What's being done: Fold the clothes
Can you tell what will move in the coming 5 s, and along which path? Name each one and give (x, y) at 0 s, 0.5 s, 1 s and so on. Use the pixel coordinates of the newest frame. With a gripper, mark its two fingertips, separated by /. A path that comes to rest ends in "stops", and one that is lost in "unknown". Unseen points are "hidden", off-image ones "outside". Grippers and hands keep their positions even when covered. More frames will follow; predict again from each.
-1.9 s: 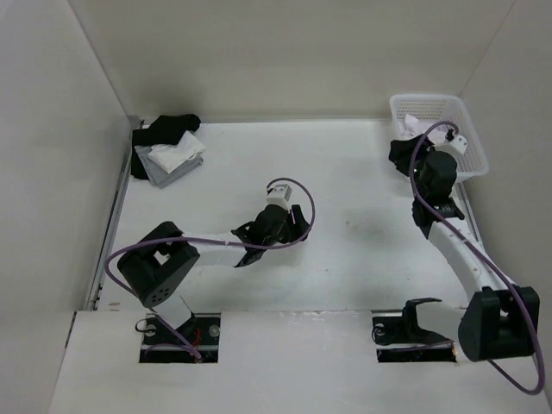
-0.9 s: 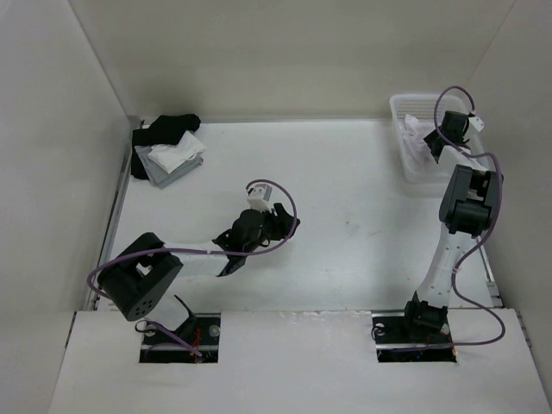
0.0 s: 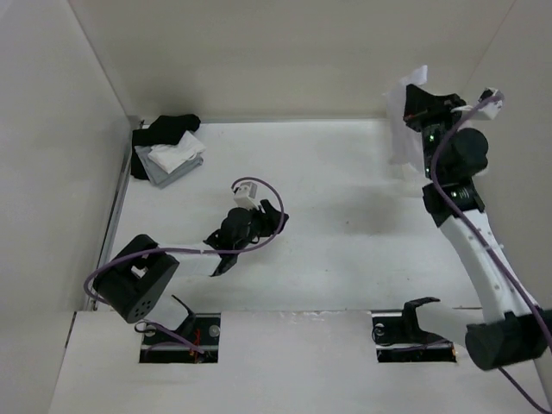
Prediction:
white tank top: (411, 127) (283, 218) (277, 230) (277, 230) (277, 230) (277, 230) (280, 230) (244, 223) (203, 227) (225, 233) (224, 232)
robot's left gripper: (274, 215)/(286, 214) (224, 200)/(234, 194) (219, 223)/(226, 219) (260, 247)/(272, 247) (263, 247)/(267, 247) (251, 230)/(254, 229) (248, 212)/(250, 212) (212, 168)/(214, 168) (180, 136)/(182, 137) (228, 154)/(230, 154) (243, 152)/(245, 152)
robot's right gripper: (411, 85)/(411, 85) (336, 135)/(336, 135) (311, 178)/(315, 180) (301, 269)/(302, 269) (268, 284)/(278, 282) (261, 277)/(261, 277) (280, 250)/(280, 250) (354, 199)/(354, 199) (365, 161)/(365, 161) (243, 266)/(256, 255) (256, 245)/(271, 238)

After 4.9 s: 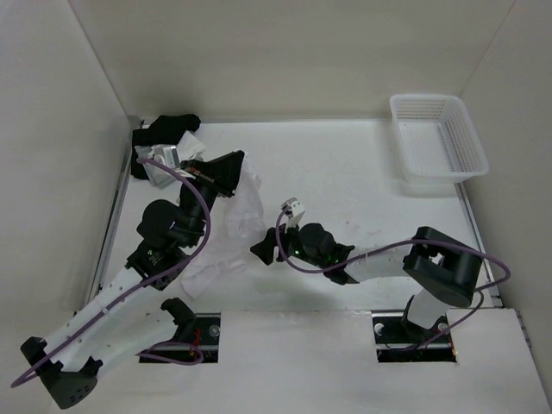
white tank top: (223, 233) (234, 229) (250, 235) (273, 259) (274, 216) (273, 211) stops
robot's left gripper: (238, 150)/(241, 150) (221, 150)/(223, 150) (131, 147)/(133, 147) (220, 138)/(223, 137) (238, 113)/(249, 108) (223, 202)/(227, 200) (212, 254)/(221, 247) (216, 258)/(218, 257) (204, 246)/(216, 240) (210, 273)/(219, 267) (213, 263)/(215, 261)
robot's right gripper: (251, 247)/(264, 239) (257, 242)/(257, 242) (327, 245)/(327, 245) (323, 185)/(323, 185) (315, 152)/(323, 154) (299, 218)/(299, 218) (303, 238)/(305, 238) (302, 240)/(306, 240) (306, 242)/(312, 242) (307, 245)/(309, 245) (306, 247)/(310, 247)

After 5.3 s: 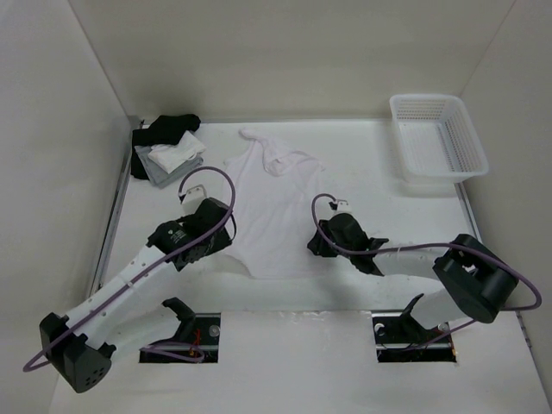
white tank top: (274, 210) (273, 212) (273, 212) (273, 212) (273, 212) (273, 212) (273, 211) (273, 211) (274, 208) (276, 211) (275, 236)
robot's left gripper: (214, 243)/(225, 239) (205, 267)/(213, 263) (202, 268)/(209, 262) (204, 270)/(210, 264) (208, 268)/(210, 266) (208, 250)/(210, 249) (214, 247)/(216, 246) (216, 243)/(218, 242) (205, 216)/(207, 215) (92, 163)/(94, 163) (166, 141)/(167, 140)
robot's right gripper: (308, 245)/(313, 245) (309, 243)/(315, 244) (309, 243)/(315, 244) (309, 243)/(315, 244) (307, 240)/(317, 241) (328, 244)/(338, 247) (324, 272)/(334, 274) (321, 272)/(323, 272) (331, 240)/(331, 240) (426, 136)/(426, 136) (378, 145)/(378, 145)

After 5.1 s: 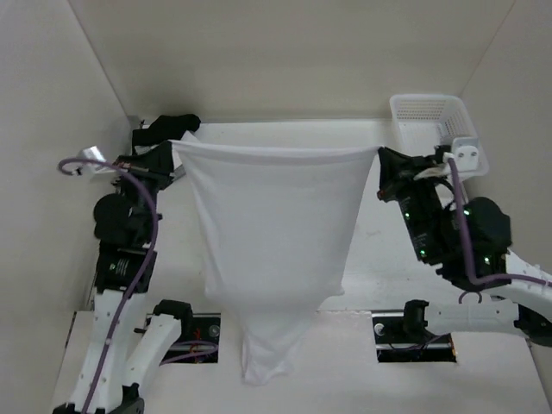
white tank top: (274, 241) (281, 217) (279, 189) (275, 183) (271, 219) (275, 198) (275, 185) stops
robot's left gripper: (166, 141)/(168, 140) (199, 108)/(200, 106) (167, 65)/(169, 64) (195, 215)/(197, 213) (195, 237)/(196, 236) (215, 163)/(217, 161) (210, 156)/(216, 149) (205, 223)/(213, 214) (216, 216)/(220, 210) stops
robot's right gripper: (378, 145)/(378, 145) (356, 92)/(356, 92) (392, 55)/(392, 55) (337, 248)/(337, 248) (327, 285)/(327, 285) (338, 171)/(338, 171) (330, 156)/(340, 161) (323, 214)/(323, 214) (324, 218)/(331, 220) (326, 219)/(333, 223) (324, 219)/(326, 221)

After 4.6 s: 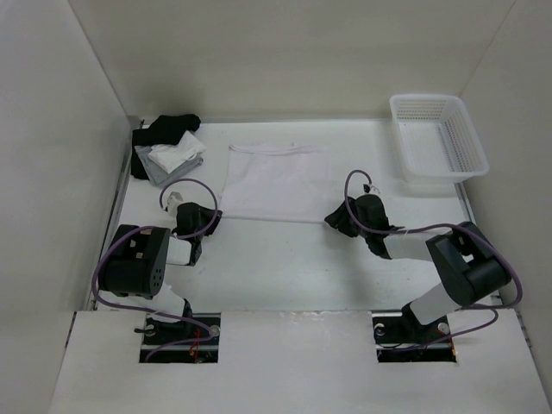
white tank top: (275, 184) (275, 184) (276, 191) (276, 230) (278, 243) (277, 223) (278, 230) (279, 238) (279, 244) (279, 244) (293, 243)
robot's left gripper: (219, 213)/(220, 211) (219, 213)/(221, 211) (217, 207)/(218, 205) (179, 185)/(180, 184) (208, 194)/(209, 192) (210, 182)/(211, 180) (208, 221)/(209, 220) (208, 244)/(210, 242) (205, 233)/(209, 229) (226, 224)/(230, 221) (239, 225)/(244, 222)
robot's right gripper: (326, 219)/(333, 223) (324, 219)/(326, 221) (331, 213)/(331, 213) (371, 198)/(371, 198) (342, 193)/(342, 193) (340, 186)/(340, 186) (342, 233)/(342, 233) (340, 258)/(340, 259) (338, 250)/(348, 256) (330, 246)/(331, 247) (351, 225)/(351, 225)

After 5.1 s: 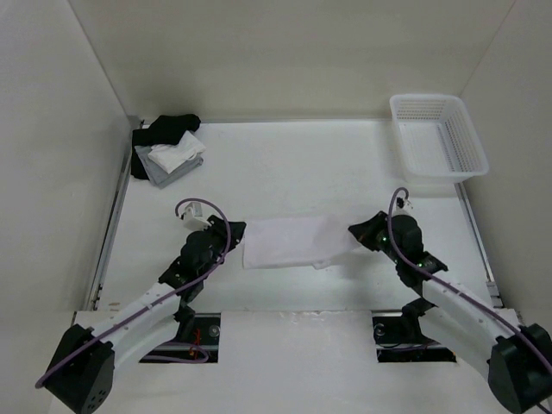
robot's left gripper: (238, 224)/(243, 222) (231, 215)/(235, 212) (211, 212)/(215, 208) (252, 232)/(256, 230) (259, 250)/(264, 249) (260, 253)/(264, 252) (255, 251)/(260, 249) (228, 231)/(239, 226) (218, 229)/(230, 223) (222, 233)/(238, 227) (230, 231)/(249, 225)
robot's right gripper: (349, 227)/(349, 227) (304, 222)/(304, 222) (250, 247)/(261, 244) (281, 226)/(282, 226) (267, 230)/(270, 230) (264, 215)/(266, 215) (263, 201)/(266, 202) (328, 166)/(336, 170) (373, 199)/(373, 199) (367, 197)/(375, 203) (366, 197)/(373, 203)

